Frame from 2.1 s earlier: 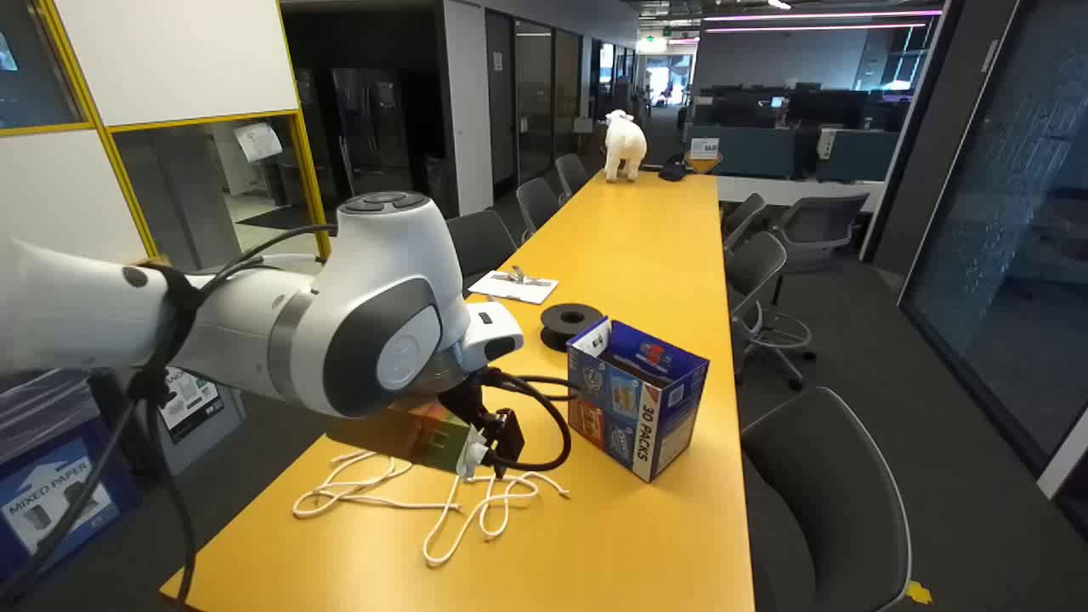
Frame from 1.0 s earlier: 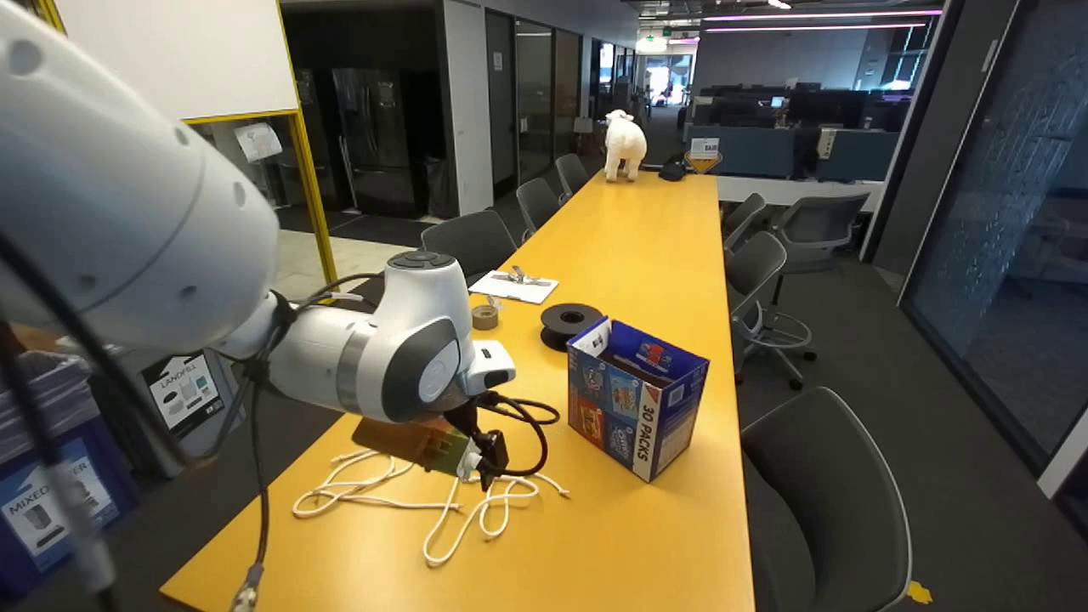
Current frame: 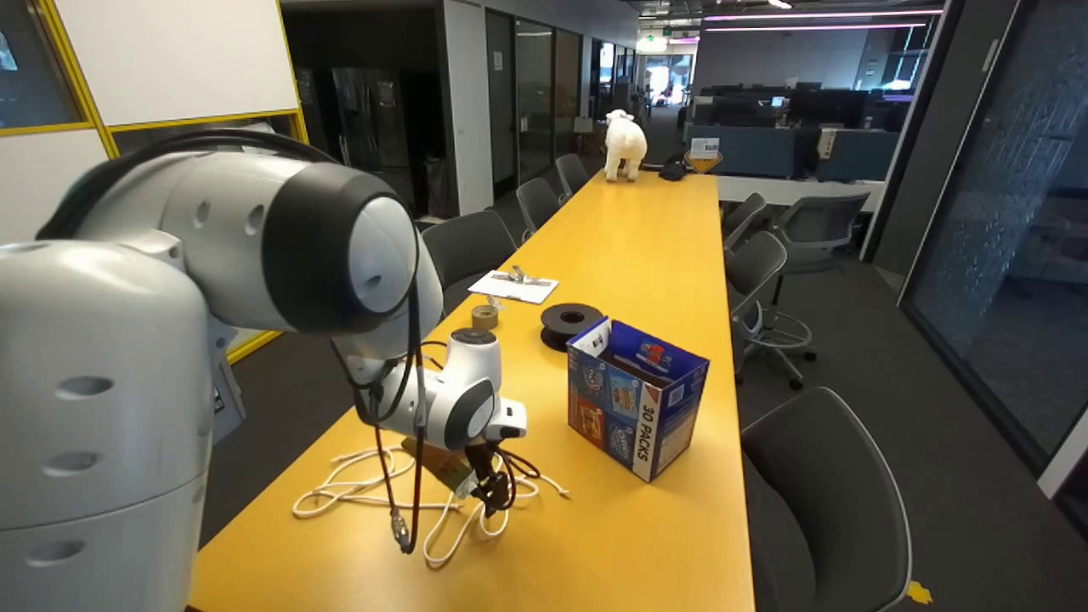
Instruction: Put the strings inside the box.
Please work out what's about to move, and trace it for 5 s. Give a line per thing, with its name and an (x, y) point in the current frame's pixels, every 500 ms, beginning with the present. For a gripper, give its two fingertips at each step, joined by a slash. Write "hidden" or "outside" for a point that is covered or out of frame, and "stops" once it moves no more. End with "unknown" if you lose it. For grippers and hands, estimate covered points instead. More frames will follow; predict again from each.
white string: (484, 508) (484, 508) (484, 508) (484, 508) (484, 508) (484, 508) (484, 508) (484, 510) (483, 512) (497, 504) (529, 449)
gripper: (489, 512)/(457, 486) (497, 519)/(464, 495) (510, 517)/(476, 494) (518, 517)/(483, 496) (520, 520)/(484, 499) (520, 520)/(484, 499) (514, 519)/(477, 500) (513, 519)/(480, 503) (501, 509)/(491, 505) (511, 499)/(506, 496) (553, 420)/(548, 418)

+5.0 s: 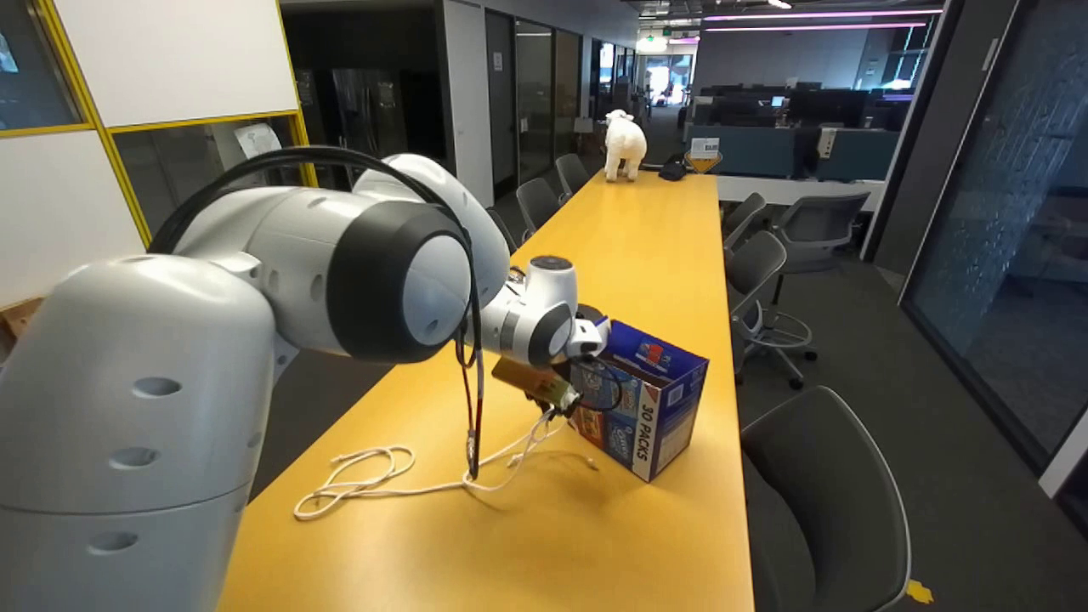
white string: (529, 449) (568, 350) (574, 277) (599, 281) (632, 311) (635, 330) (627, 342) hidden hidden hidden hidden
gripper: (553, 420)/(548, 418) (570, 314)/(566, 312) (569, 222)/(566, 219) (621, 227)/(619, 223) (645, 274)/(644, 270) (641, 301)/(640, 297) (635, 319)/(633, 315) (628, 333)/(620, 315) (577, 341)/(558, 318) (535, 378)/(507, 359) (496, 433)/(466, 416)

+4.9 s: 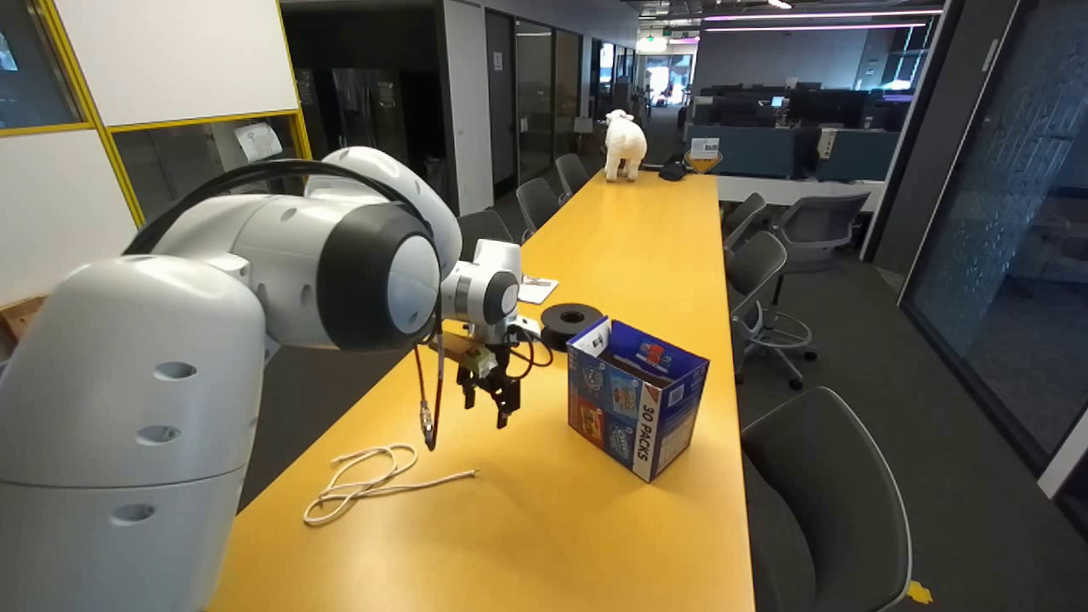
white string: (372, 483) (372, 483) (372, 483) (372, 483) (372, 483) (372, 483) (372, 483) (373, 486) (387, 484) (450, 449) (517, 377)
gripper: (502, 426)/(472, 409) (458, 465)/(433, 445) (418, 485)/(395, 462) (379, 496)/(357, 472) (376, 500)/(353, 475) (375, 506)/(351, 481) (376, 507)/(352, 484) (371, 499)/(360, 489) (377, 492)/(375, 490) (447, 446)/(445, 444) (516, 356)/(514, 354)

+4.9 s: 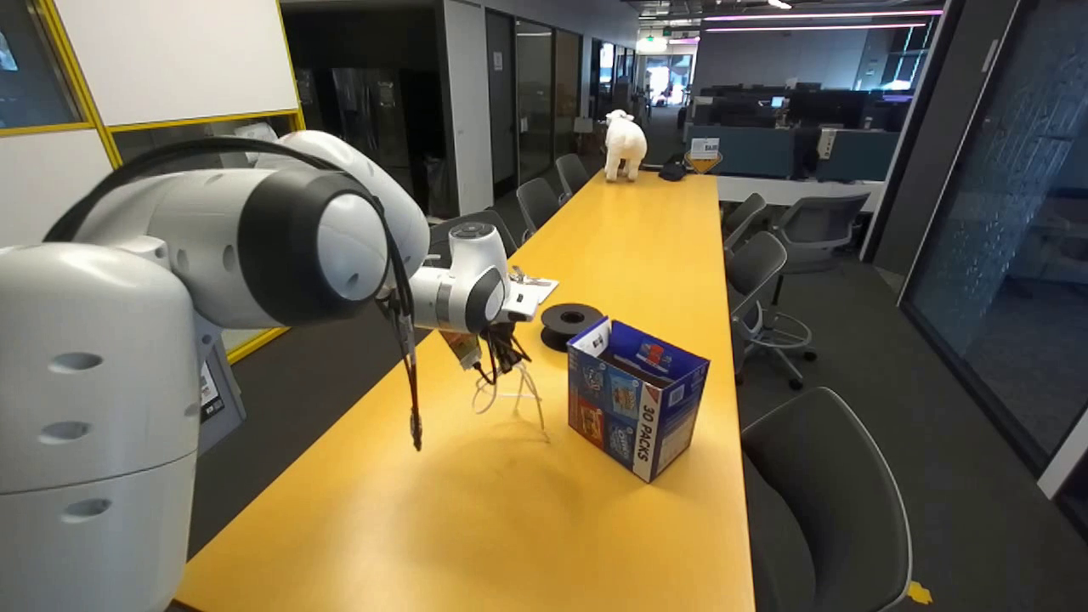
white string: (512, 389) (548, 295) (606, 259) (647, 295) (644, 319) (630, 338) hidden hidden hidden hidden hidden
gripper: (508, 369)/(507, 367) (557, 268)/(556, 266) (605, 222)/(604, 220) (653, 260)/(653, 258) (657, 291)/(657, 289) (642, 315)/(642, 313) (638, 328)/(637, 317) (627, 325)/(613, 304) (612, 342)/(588, 326) (602, 380)/(563, 364) (583, 425)/(532, 405)

